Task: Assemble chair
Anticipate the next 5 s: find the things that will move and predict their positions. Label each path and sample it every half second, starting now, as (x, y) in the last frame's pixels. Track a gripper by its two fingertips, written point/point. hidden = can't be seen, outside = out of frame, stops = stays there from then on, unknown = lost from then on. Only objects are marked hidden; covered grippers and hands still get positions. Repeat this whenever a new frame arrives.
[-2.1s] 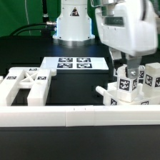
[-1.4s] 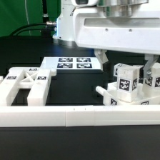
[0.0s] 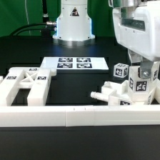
white chair seat: (127, 96) (127, 95) (127, 95) (127, 95) (127, 95) (128, 95) (130, 95) (133, 95) (136, 96) stops
white chair leg: (139, 84) (141, 84) (143, 84) (144, 84) (144, 84) (144, 84) (147, 85) (150, 85) (155, 85) stops
gripper: (137, 72)/(143, 76) (143, 72)/(144, 76) (140, 69)/(147, 79) (132, 70)/(154, 78) (123, 72)/(156, 78) (126, 74)/(152, 77) (132, 74)/(146, 77) (141, 73)/(150, 78) (148, 73)/(152, 78) (143, 69)/(155, 81) (136, 68)/outside

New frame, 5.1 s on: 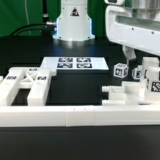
white chair seat: (136, 96) (136, 96) (136, 96) (136, 96) (135, 96) (137, 97) (139, 97) (140, 98) (138, 98) (136, 97) (134, 97)
white chair leg: (155, 85) (155, 85) (155, 85) (155, 85) (154, 85) (157, 85) (159, 85) (159, 86) (158, 86) (155, 87) (154, 87)
gripper: (135, 68)/outside (131, 70)/outside (137, 71)/outside (140, 75)/outside (146, 76)/outside (150, 75)/outside (153, 74)/outside (157, 74)/outside (157, 73)/(159, 78) (155, 70)/outside (142, 63)/outside

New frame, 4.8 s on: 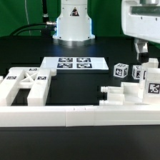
gripper: (145, 62)/outside (136, 63)/outside (130, 63)/outside (130, 63)/outside (116, 64)/(152, 65) (114, 66)/(150, 67) (99, 64)/(134, 64) (92, 71)/(125, 71) (90, 75)/(123, 75) (87, 74)/(119, 75) (89, 73)/(119, 77)

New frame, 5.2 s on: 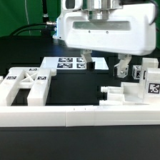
white chair seat: (134, 97) (134, 97) (134, 97) (134, 97) (135, 97) (135, 97) (137, 98) (134, 96) (125, 91) (122, 79) (123, 72)
white chair leg: (154, 87) (154, 87) (154, 87) (154, 87) (155, 87) (156, 87) (158, 87) (156, 84) (148, 75) (144, 61) (147, 57)
white chair leg: (148, 75) (148, 75) (148, 75) (148, 75) (148, 75) (148, 75) (147, 76) (143, 73) (133, 66) (129, 53) (134, 49)
gripper: (93, 70)/(116, 75) (102, 71)/(117, 78) (116, 73)/(119, 81) (124, 78)/(129, 87) (126, 80)/(132, 89) (134, 70)/(142, 77) (145, 63)/(155, 68) (145, 69)/(149, 71) (131, 62)/(135, 65) (125, 42)/(130, 43) (135, 42)/(138, 44)

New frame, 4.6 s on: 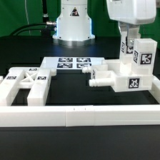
white chair seat: (121, 76) (123, 71) (116, 74) (93, 75) (64, 74) (63, 75) (59, 61) (58, 77) (58, 81) stops
white chair leg: (144, 57) (148, 57) (142, 61) (119, 63) (90, 67) (91, 74) (87, 64) (81, 71) (80, 73) stops
white chair leg: (129, 50) (135, 48) (125, 50) (104, 53) (79, 53) (81, 58) (79, 47) (79, 61) (80, 64) stops
gripper: (126, 43)/(130, 44) (135, 41)/(138, 43) (127, 43)/(132, 46) (86, 40)/(90, 43) (80, 49)/(83, 53) (83, 50)/(85, 55) (85, 37)/(88, 43) (87, 49)/(93, 61) (94, 47)/(104, 59) (94, 49)/(105, 61) (95, 53)/(109, 61)

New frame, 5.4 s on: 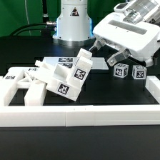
white chair seat: (58, 81) (58, 81) (58, 81) (58, 81) (58, 81) (58, 81) (58, 81) (60, 80) (63, 80) (57, 70) (54, 59)
white chair leg: (80, 73) (80, 73) (80, 73) (80, 73) (80, 73) (80, 73) (80, 73) (82, 72) (86, 70) (83, 65) (80, 58)
white chair leg: (80, 64) (80, 64) (80, 64) (80, 64) (80, 64) (80, 64) (80, 64) (79, 63) (78, 63) (76, 58) (74, 52)
gripper: (94, 54)/(109, 62) (94, 53)/(109, 62) (90, 47)/(104, 53) (85, 45)/(99, 50) (80, 44)/(89, 47) (80, 47)/(85, 48) (79, 52)/(84, 54) (79, 55)/(83, 58) (80, 56)/(82, 57) (79, 47)/(80, 48) (80, 46)/(81, 47)

